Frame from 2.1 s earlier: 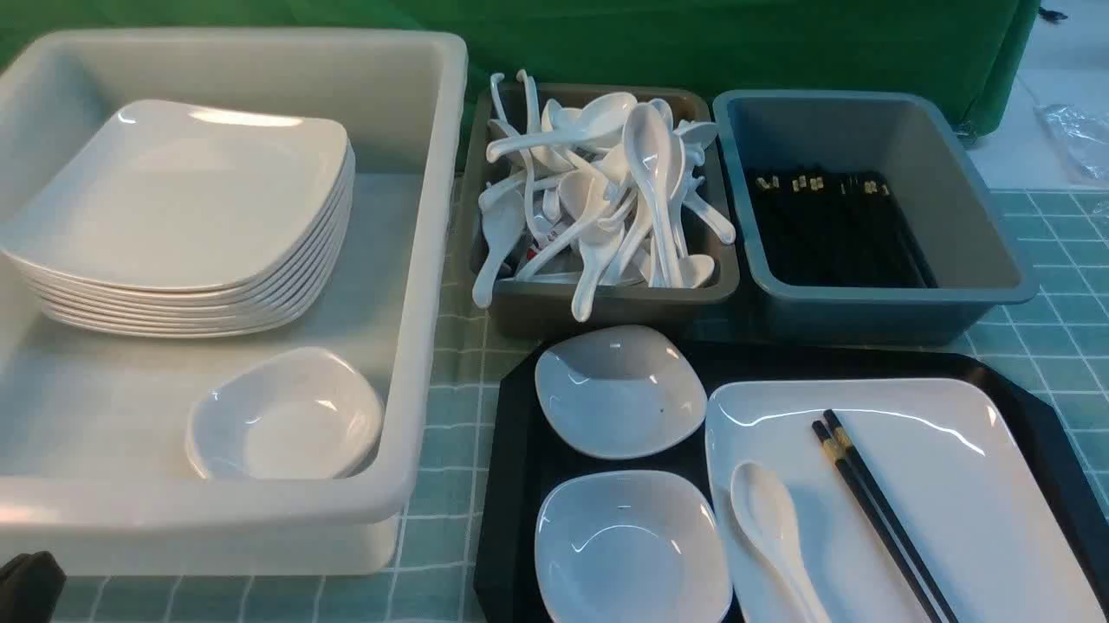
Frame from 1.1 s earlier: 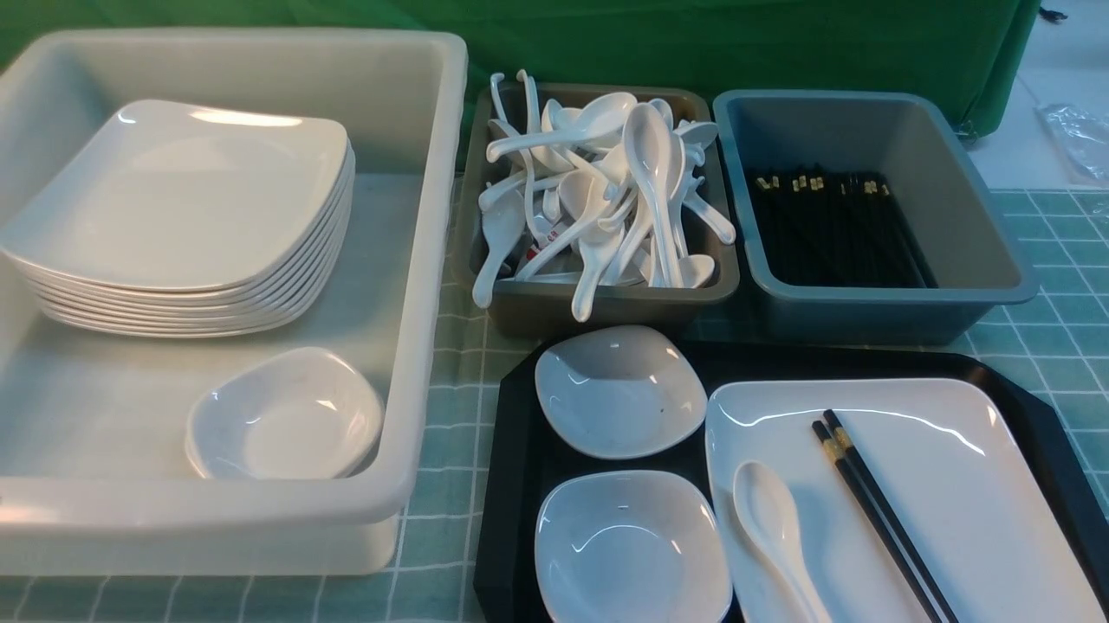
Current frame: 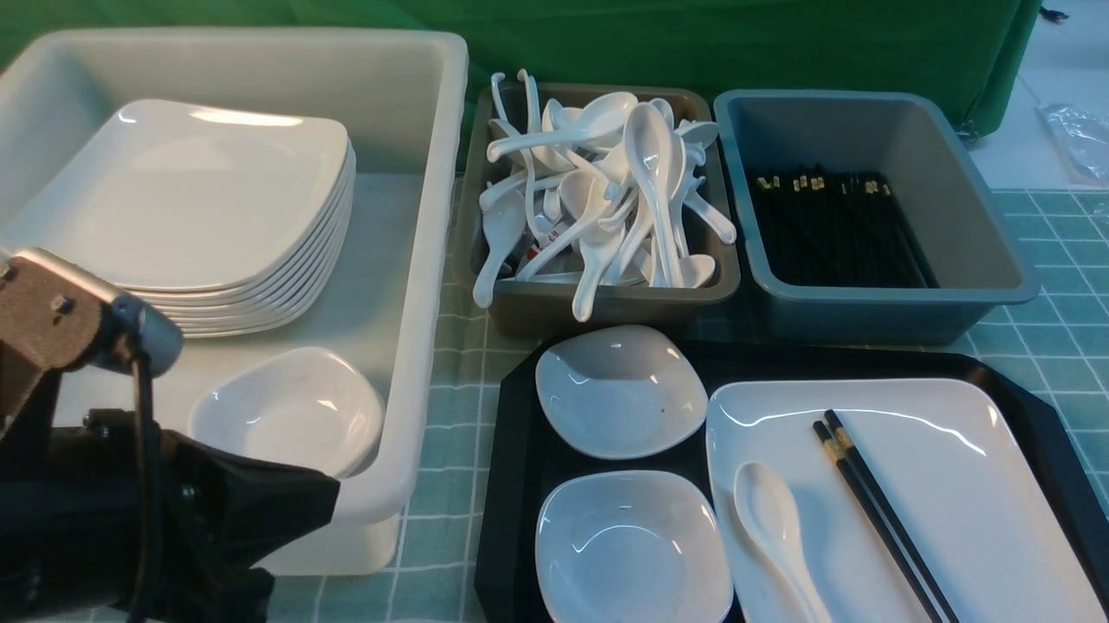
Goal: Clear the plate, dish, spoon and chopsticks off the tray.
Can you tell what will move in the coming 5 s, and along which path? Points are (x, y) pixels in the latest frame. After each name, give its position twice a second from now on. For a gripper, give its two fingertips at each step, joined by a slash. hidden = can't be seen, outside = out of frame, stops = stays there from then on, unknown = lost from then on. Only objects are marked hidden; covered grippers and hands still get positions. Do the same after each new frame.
black chopsticks: (891, 528) (891, 528) (891, 528) (891, 528) (896, 533) (908, 366) (875, 171) (837, 216) (839, 232) stops
robot's left gripper: (313, 502)/(315, 503) (313, 487)/(315, 489) (333, 621)/outside (330, 593)/(331, 597) (329, 593)/(331, 597) (318, 507)/(320, 511) (306, 450)/(309, 453) (300, 473)/(303, 477) (288, 478)/(290, 481) stops
robot's right gripper: outside (1055, 562)/(1081, 553) (955, 576)/(1001, 558) (889, 584)/(938, 566) (910, 578)/(924, 571) (918, 410)/(934, 402) (859, 135)/(874, 134) (853, 160)/(911, 163) (847, 447)/(907, 421) (778, 606)/(841, 572) (783, 590)/(820, 571)

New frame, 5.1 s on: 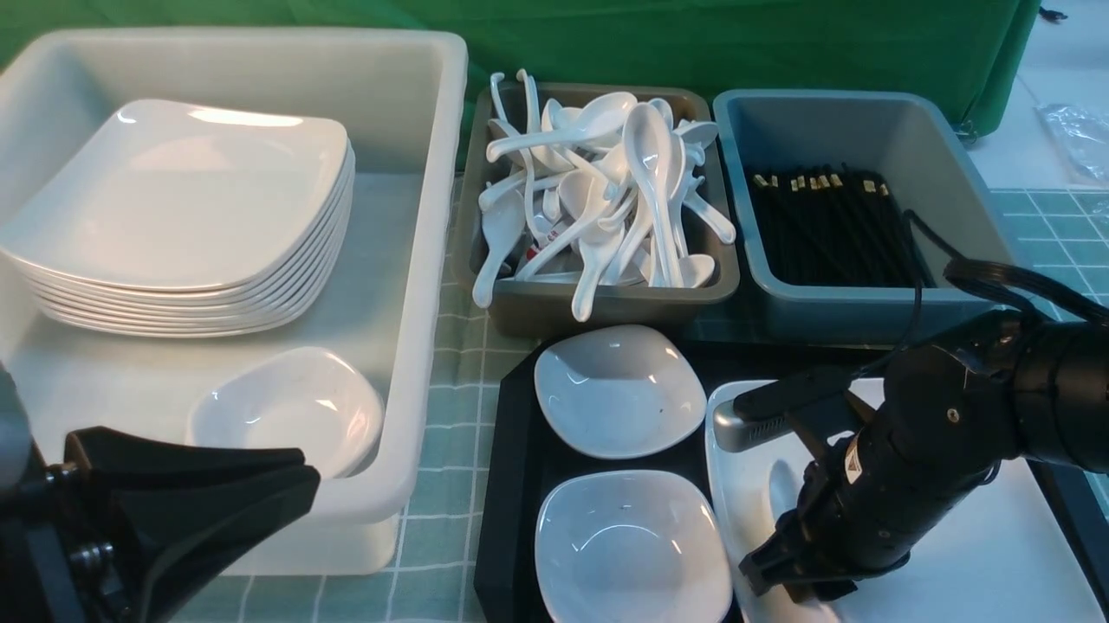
white spoon: (799, 545) (749, 318) (649, 119) (643, 114) (668, 148) (668, 174) (667, 185) stops
robot's left gripper: (293, 479)/(295, 482) (289, 463)/(292, 466) (282, 452)/(285, 455) (279, 452)/(282, 455) (279, 452)/(282, 455) (280, 452)/(283, 455) (313, 487)/(315, 490) outside (655, 582)/(656, 586) (597, 549)/(598, 553) (500, 465)/(501, 469)
robot's right gripper: (789, 587)/(814, 574) (752, 391)/(776, 380) (579, 85)/(602, 81) (658, 89)/(677, 86) (639, 153)/(681, 145) (665, 126)/(717, 113) (834, 165)/(841, 161) (1071, 485)/(1078, 480) outside outside outside/(790, 614)

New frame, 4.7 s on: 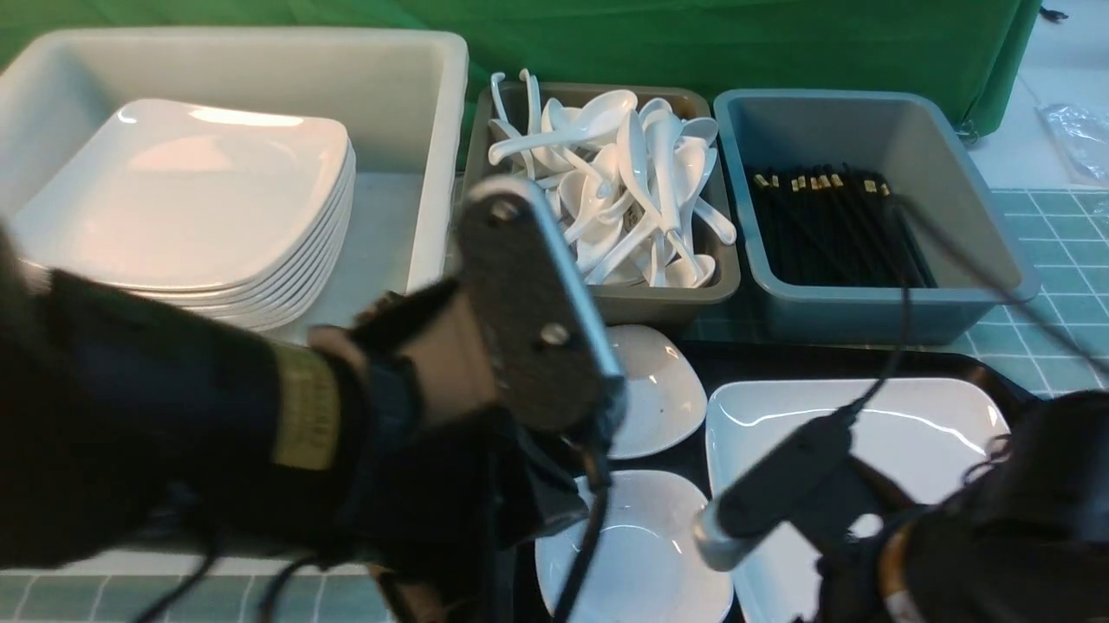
large white square plate: (892, 516) (892, 514) (885, 505) (878, 484) (867, 437) (610, 286) (172, 185) (164, 198) (156, 212) (165, 211) (177, 203)
robot's left gripper: (555, 486)/(556, 490) (485, 466)/(487, 471) (478, 478)/(479, 482) (473, 484)/(475, 488) (455, 465)/(457, 469) (118, 358)/(121, 362) outside outside outside outside outside
robot's right gripper: outside outside/(784, 606) outside/(776, 615) (825, 615)/(833, 604) (906, 532)/(914, 524) (676, 341)/(683, 328) (145, 206)/(146, 192) (208, 247)/(209, 237) (185, 291)/(184, 282) (198, 290)/(208, 241) (233, 297)/(245, 244)

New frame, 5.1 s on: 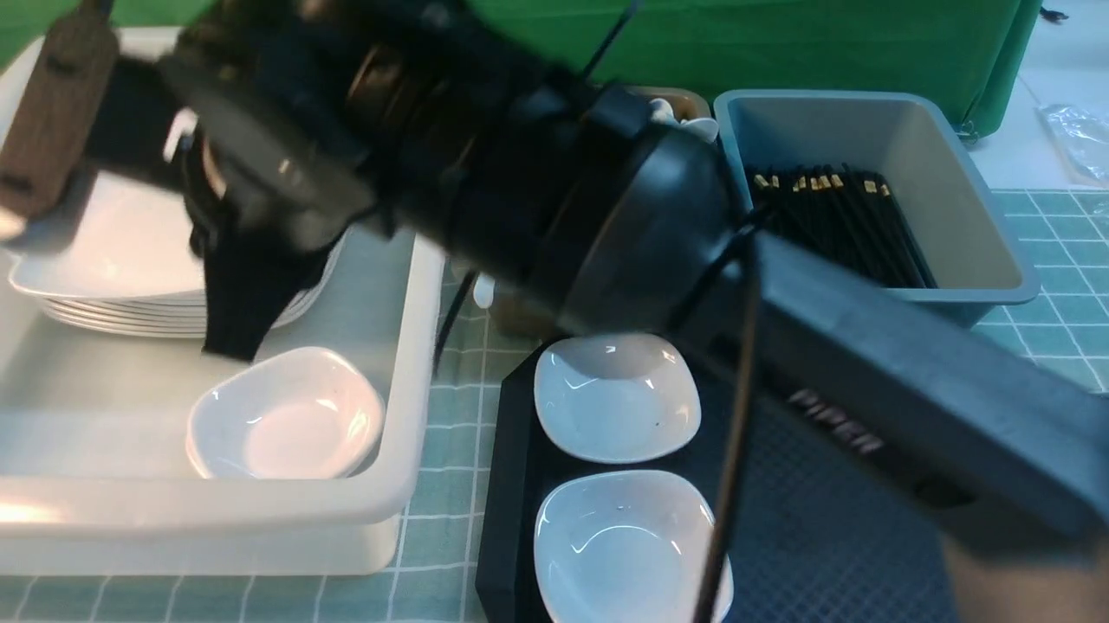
robot's left gripper: outside outside outside outside outside outside outside (87, 465)/(89, 470) (612, 505)/(613, 509) (736, 619)/outside (699, 558)/outside
robot's right gripper: (248, 262)/(258, 225) (338, 252)/(341, 250) (299, 250)/(302, 248) (327, 208)/(331, 207) (334, 231)/(340, 230) (259, 247)/(269, 244) (304, 188)/(316, 183) (517, 102)/(525, 95) outside outside outside

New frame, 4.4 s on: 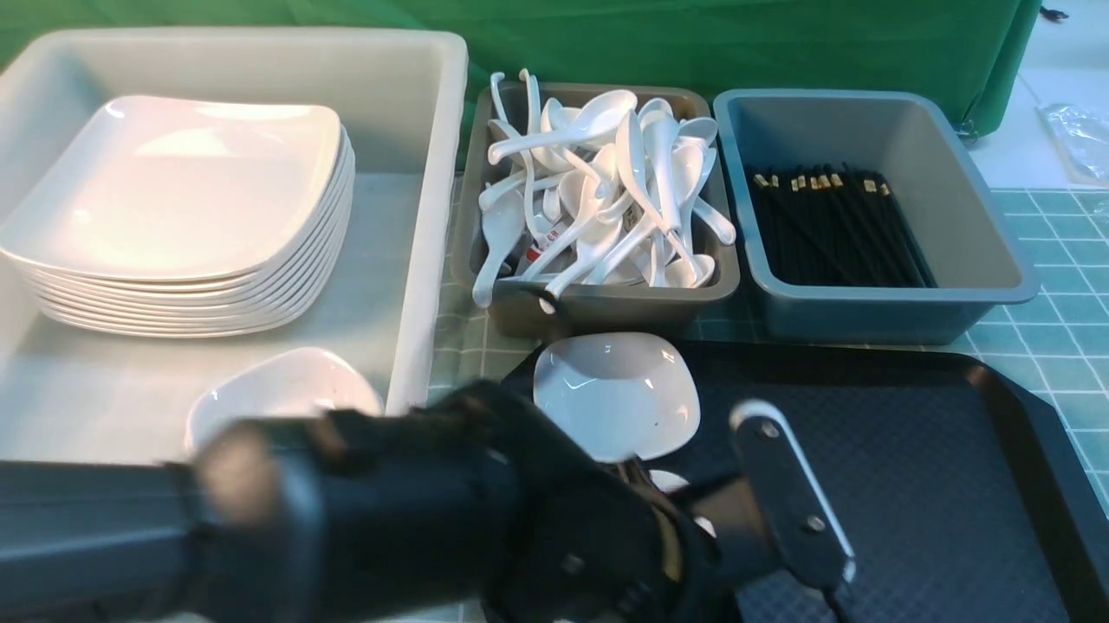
small white dish: (632, 552) (637, 550) (642, 548) (685, 548) (720, 497) (388, 382) (265, 346) (270, 398) (278, 410) stops
robot's left gripper: (723, 615)/outside (711, 555)/outside (701, 577)/outside outside (803, 553)/(806, 557) (390, 401)/(392, 405) (307, 335)/(309, 338) (322, 389)/(327, 395) (316, 378)/(365, 429) (469, 394)/(474, 402) (702, 417)/(722, 446)

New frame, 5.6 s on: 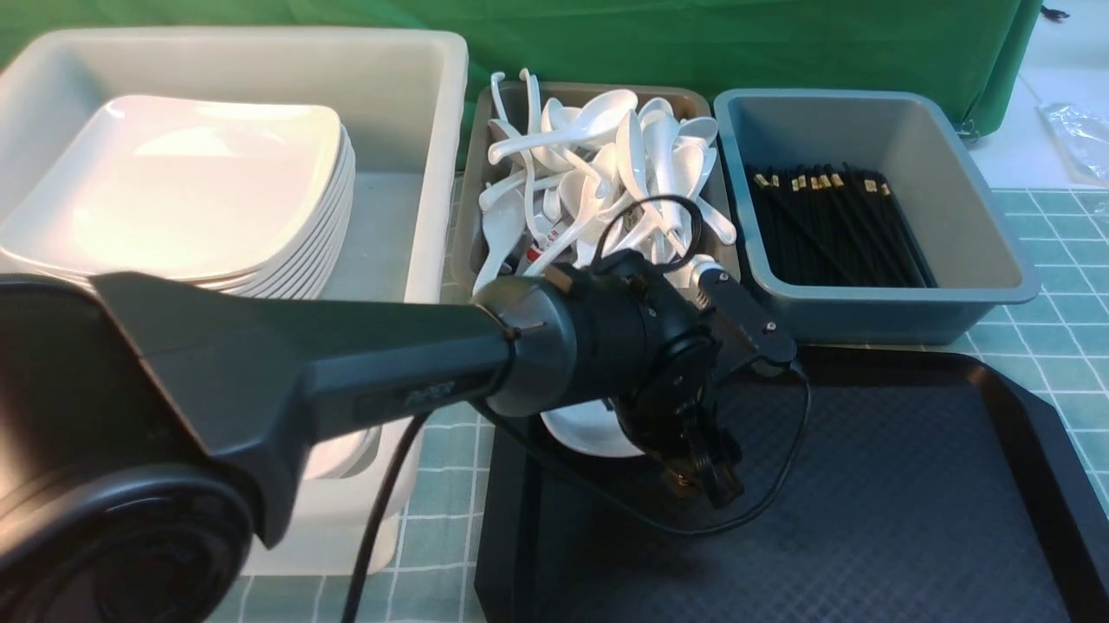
small white dish: (620, 393) (619, 396) (439, 364) (260, 332) (260, 383) (275, 407) stops
robot's left gripper: (664, 408)/(705, 462) (689, 438)/(698, 449) (722, 332)/(724, 336) (291, 340)/(293, 344) (293, 393)/(299, 405) (284, 357)/(336, 431) (146, 306)/(154, 314) (121, 433)/(123, 434) (169, 506)/(171, 508) (167, 512)/(169, 514) (170, 518)/(172, 520)

